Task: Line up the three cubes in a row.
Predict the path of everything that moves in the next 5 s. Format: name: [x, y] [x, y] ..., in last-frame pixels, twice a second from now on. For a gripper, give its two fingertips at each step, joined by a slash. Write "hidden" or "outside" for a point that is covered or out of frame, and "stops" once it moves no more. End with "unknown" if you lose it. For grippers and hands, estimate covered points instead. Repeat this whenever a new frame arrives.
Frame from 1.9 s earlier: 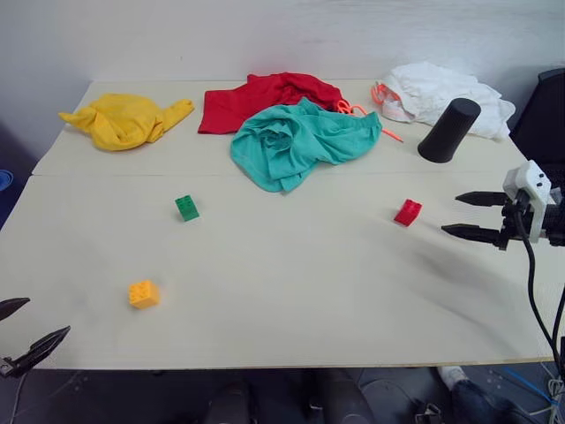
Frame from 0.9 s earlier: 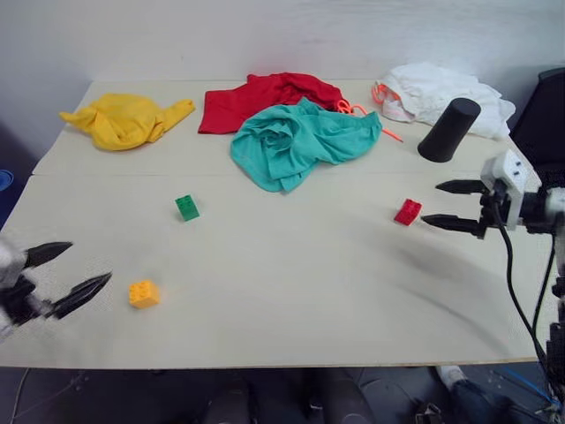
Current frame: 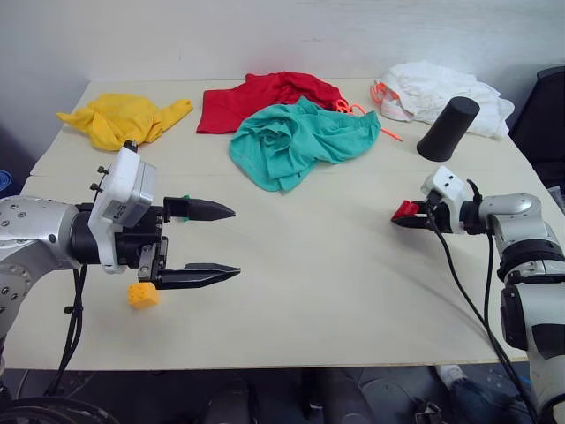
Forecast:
red toy cube: [405, 212] [367, 275] [354, 295] [348, 292] [350, 293] stops
green toy cube: [187, 208] [190, 207] [190, 207] [190, 207] [194, 206] [196, 205] [195, 204] [198, 203] [199, 204] [204, 226] [250, 258]
yellow toy cube: [144, 294] [147, 292] [147, 292] [147, 292] [150, 289] [151, 288] [150, 289] [152, 287] stops
left gripper: [236, 214]/[241, 270] [244, 246]/[240, 303] [260, 255]/[253, 313] [248, 251]/[245, 306] [156, 251]/[179, 289] [124, 201]/[160, 226] [166, 191]/[186, 220] [193, 191]/[208, 216] [198, 194]/[209, 212] [207, 214]/[213, 237] [256, 246]/[258, 271]
right gripper: [405, 203]/[392, 221] [363, 263]/[359, 286] [344, 284]/[344, 307] [335, 270]/[340, 309] [333, 233]/[340, 278] [330, 215]/[337, 262] [334, 217]/[338, 265] [343, 218]/[342, 269] [344, 215]/[342, 265] [352, 224]/[352, 273] [371, 244]/[373, 290]

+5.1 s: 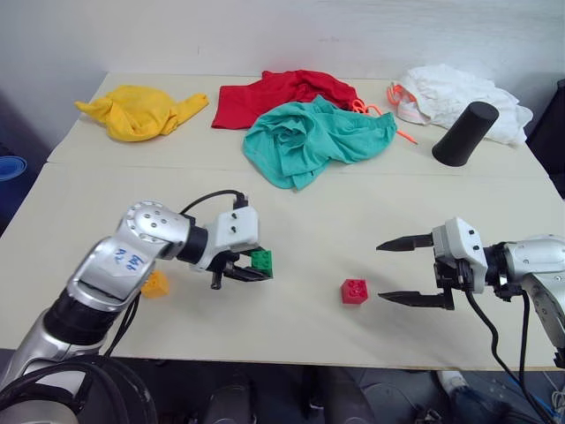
green toy cube: [261, 264] [275, 286] [277, 290] [275, 290] [273, 291] [276, 291] [271, 292] [272, 292] stops
yellow toy cube: [154, 284] hidden hidden hidden [150, 284] [154, 283] [147, 287] [155, 280] [183, 272] [204, 274] [213, 277]
left gripper: [267, 253]/[269, 277] [281, 275]/[279, 298] [283, 277]/[282, 301] [240, 266]/[243, 299] [186, 253]/[195, 296] [136, 254]/[151, 295] [147, 263]/[156, 298] [167, 267]/[169, 290] [196, 262]/[194, 284] [217, 267]/[212, 288] [226, 270]/[219, 296]
right gripper: [375, 248]/[378, 294] [380, 255]/[380, 303] [379, 253]/[380, 299] [368, 246]/[373, 296] [354, 238]/[366, 291] [342, 234]/[357, 286] [344, 241]/[360, 294] [349, 240]/[362, 294] [355, 245]/[366, 299] [363, 250]/[369, 303] [361, 252]/[367, 304]

